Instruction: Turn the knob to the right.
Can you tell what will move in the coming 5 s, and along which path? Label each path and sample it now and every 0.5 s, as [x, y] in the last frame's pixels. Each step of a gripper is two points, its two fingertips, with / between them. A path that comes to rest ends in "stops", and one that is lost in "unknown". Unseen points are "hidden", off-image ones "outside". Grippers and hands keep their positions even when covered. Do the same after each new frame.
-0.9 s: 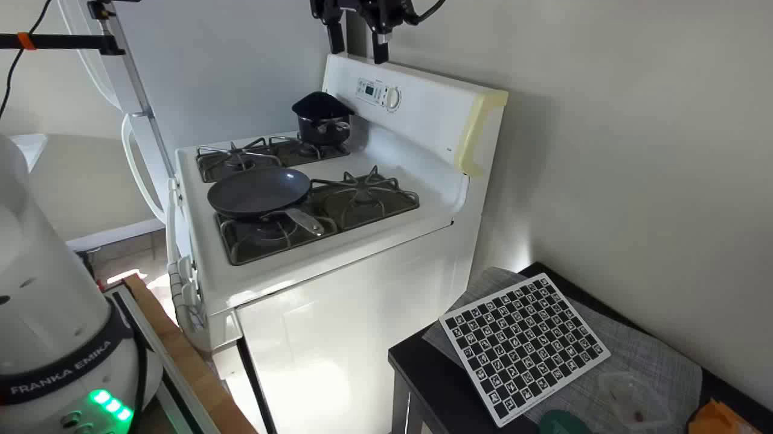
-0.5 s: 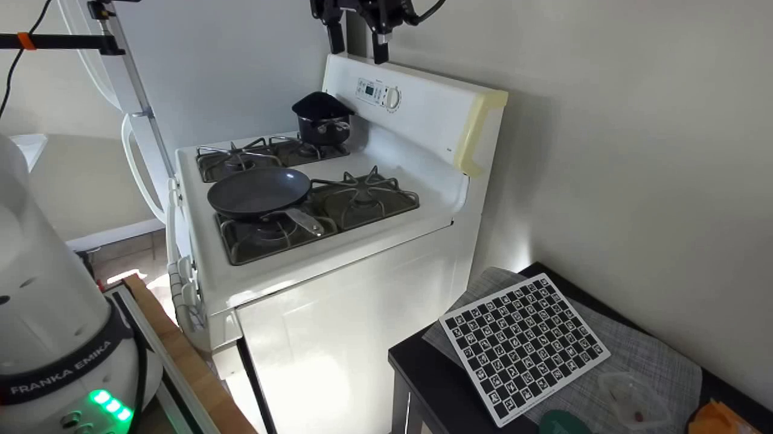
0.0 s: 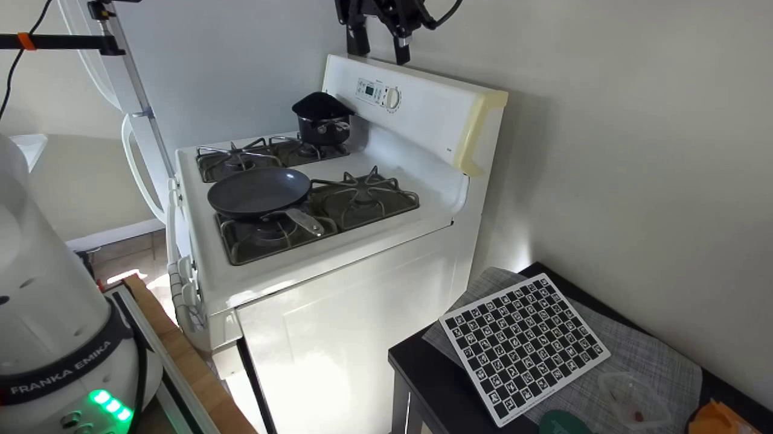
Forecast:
gripper: [402, 65]/[365, 57] [401, 84]/[375, 76] [402, 92]/[380, 87] [399, 95]/[378, 91] [399, 94]/[379, 89] [394, 89]/[375, 84] [395, 95]/[381, 90] [391, 97]/[388, 96] stops

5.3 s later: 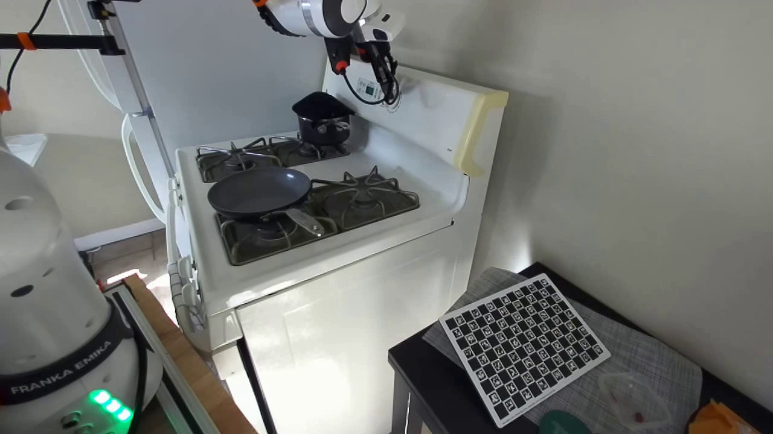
gripper: [390, 98]/[389, 96] [390, 97]/[389, 96] [390, 98]/[389, 96] [389, 98]/[390, 96] [389, 98]/[390, 97] [389, 102]/[390, 96] [390, 110]/[392, 91] [396, 97]/[391, 78] [377, 81]/[367, 69] [376, 68]/[360, 64] [372, 55]/[356, 57]

